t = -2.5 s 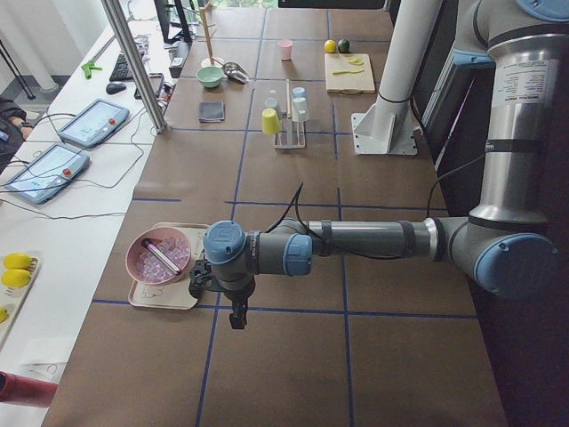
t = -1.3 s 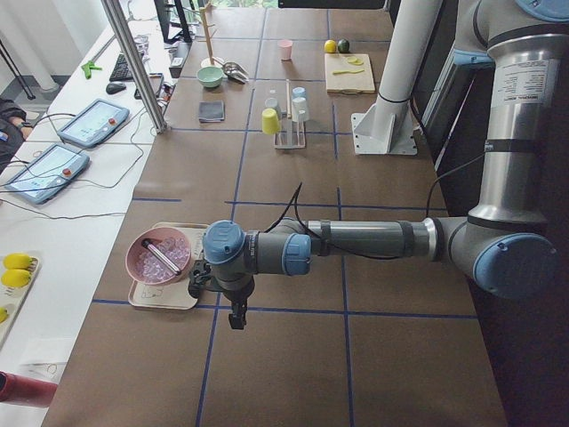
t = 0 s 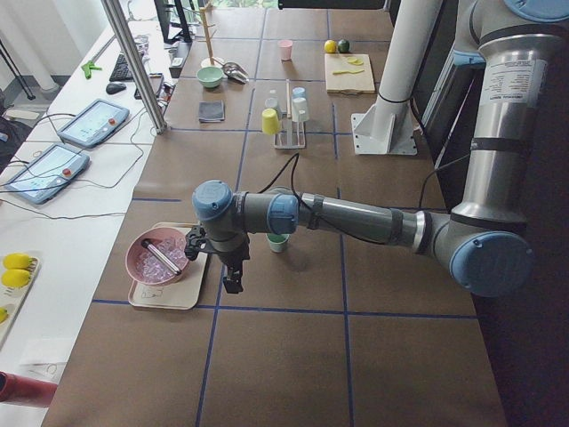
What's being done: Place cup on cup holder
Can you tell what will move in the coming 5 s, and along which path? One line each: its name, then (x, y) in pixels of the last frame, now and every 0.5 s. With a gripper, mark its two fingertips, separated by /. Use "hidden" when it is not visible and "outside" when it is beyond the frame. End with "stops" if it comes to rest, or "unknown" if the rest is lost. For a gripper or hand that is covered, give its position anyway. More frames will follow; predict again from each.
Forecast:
robot's left gripper: (240, 291)/(247, 262) (233, 240)/(243, 217) (237, 214)/(251, 196) (238, 219)/(253, 202) (246, 234)/(260, 216) (254, 245)/(266, 226) (264, 244)/(274, 224) (268, 247)/(277, 227) (273, 249)/(281, 229) (280, 252)/(288, 233) (285, 252)/(290, 237)
robot's right gripper: (281, 11)/(281, 3) (278, 16)/(276, 9) (282, 29)/(278, 21) (284, 38)/(276, 29) (285, 46)/(274, 37) (283, 55)/(271, 47) (287, 54)/(275, 47) (288, 53)/(276, 46) (290, 55)/(278, 47) stops

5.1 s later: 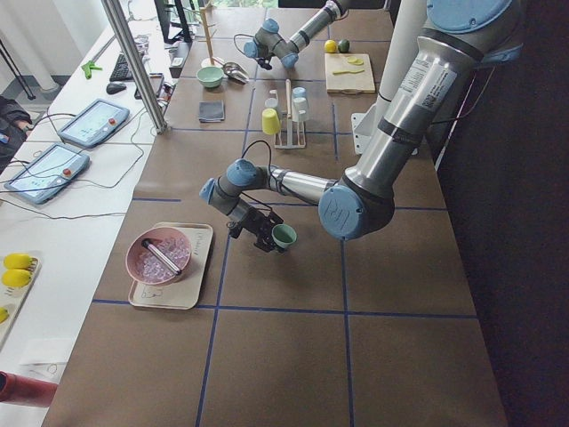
green cup: (283, 237) (270, 211) (257, 185) (247, 158) (238, 132) (236, 108) (259, 95) (283, 79) (300, 77) (301, 92) (301, 94)
pink cup: hidden hidden (278, 55) (273, 52) (265, 48) (260, 47) (267, 54) (268, 64) (267, 74) (270, 80) (271, 82)
robot's left gripper: (285, 252)/(290, 237) (278, 243)/(284, 228) (257, 204)/(267, 190) (225, 160)/(240, 151) (218, 125)/(236, 123) (229, 100)/(247, 102) (252, 80)/(269, 84) (276, 73)/(292, 75) (292, 77)/(307, 77) (292, 95)/(306, 93) (292, 97)/(305, 93)
robot's right gripper: (292, 53)/(281, 45) (290, 52)/(281, 47) (286, 54)/(275, 49) (279, 61)/(268, 57) (269, 59)/(258, 57) (266, 50)/(253, 49) (277, 61)/(262, 59) (276, 74)/(262, 71) (276, 83)/(262, 80) (278, 87)/(264, 84) (279, 89)/(266, 85)

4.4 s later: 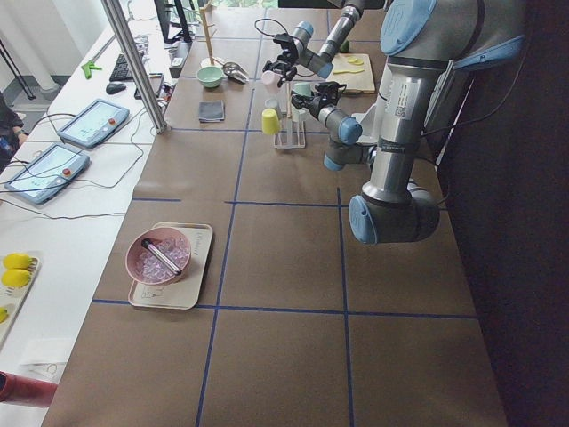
green cup: (301, 92) (301, 93) (300, 95) (299, 98) (299, 110) (300, 119) hidden hidden hidden hidden hidden
pink cup: (269, 80) (270, 82) (271, 83) (272, 87) (274, 97) (274, 97) hidden hidden hidden hidden hidden
robot's left gripper: (292, 93)/(306, 91) (292, 96)/(305, 93) (292, 98)/(305, 94) (290, 102)/(304, 98) (289, 104)/(305, 99) (286, 102)/(304, 97) (269, 92)/(287, 88) (258, 93)/(276, 90) (228, 120)/(248, 114) (212, 162)/(230, 147) (237, 219)/(249, 196)
robot's right gripper: (278, 87)/(264, 84) (279, 88)/(265, 85) (280, 89)/(267, 86) (282, 90)/(266, 86) (283, 89)/(266, 85) (275, 84)/(260, 81) (270, 68)/(260, 64) (276, 39)/(276, 32) (288, 10)/(291, 4) outside outside

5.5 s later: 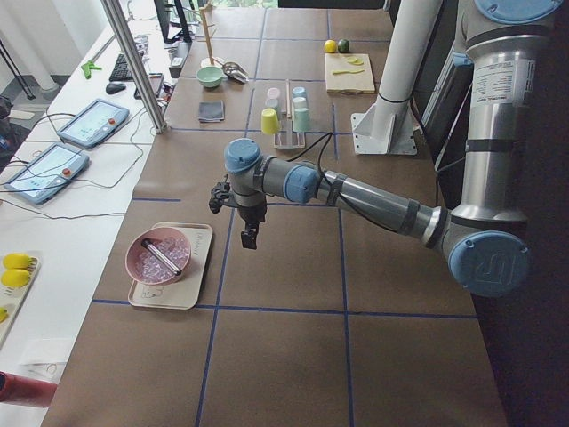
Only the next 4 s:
robot's left gripper: (252, 246)/(261, 222) (260, 274)/(263, 245) (261, 301)/(259, 269) (259, 308)/(259, 275) (256, 307)/(261, 275) stops

